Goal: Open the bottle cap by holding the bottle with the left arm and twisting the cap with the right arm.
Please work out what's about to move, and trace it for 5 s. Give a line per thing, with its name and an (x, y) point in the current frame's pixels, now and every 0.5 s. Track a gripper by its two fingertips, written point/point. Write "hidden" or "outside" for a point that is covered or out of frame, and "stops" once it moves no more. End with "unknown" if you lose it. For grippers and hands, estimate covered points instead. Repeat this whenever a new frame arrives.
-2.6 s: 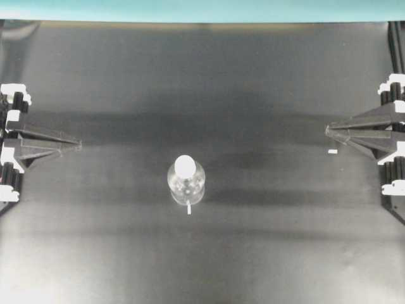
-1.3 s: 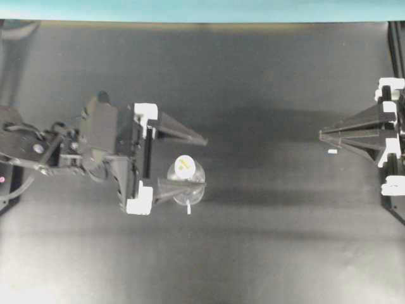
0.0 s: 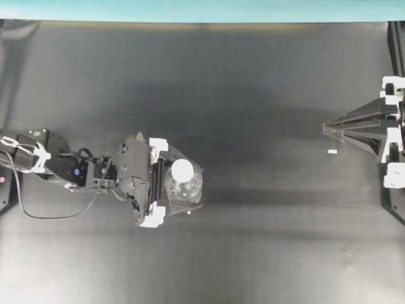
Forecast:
robot's left gripper: (211, 164)/(209, 205) (212, 170)/(210, 203) (211, 171)/(209, 204) (210, 171)/(209, 204) (210, 173)/(208, 206) stops
robot's right gripper: (331, 131)/(331, 126) (327, 156)/(327, 151) (307, 192)/(312, 173) (209, 177)/(242, 147) (163, 170)/(203, 149) (167, 173)/(203, 153) (179, 173)/(200, 161) (186, 179)/(198, 159) (193, 179)/(191, 155) (192, 180)/(179, 159) (204, 180)/(187, 162)

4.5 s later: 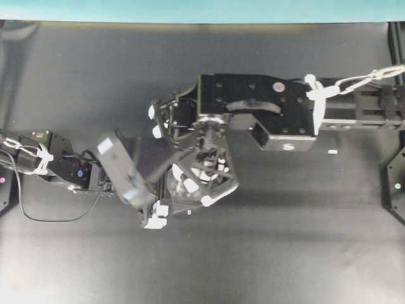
robot's right gripper: (192, 180)/(179, 158) (204, 180)/(187, 162) (204, 181)/(188, 161) (202, 192)/(183, 149) (181, 179)/(212, 143) (166, 178)/(206, 152) (176, 178)/(208, 156) (183, 176)/(203, 161) (188, 179)/(198, 157) (196, 181)/(190, 157) (198, 179)/(179, 162)

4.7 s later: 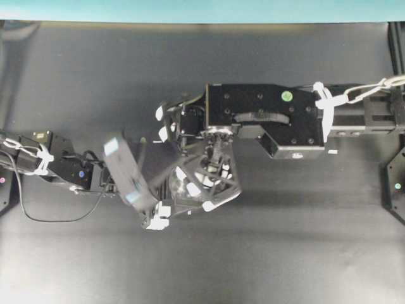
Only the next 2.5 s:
robot's right gripper: (198, 180)/(186, 158) (200, 178)/(181, 161) (199, 177)/(180, 160) (202, 181)/(175, 150) (201, 184)/(177, 143) (221, 179)/(210, 127)

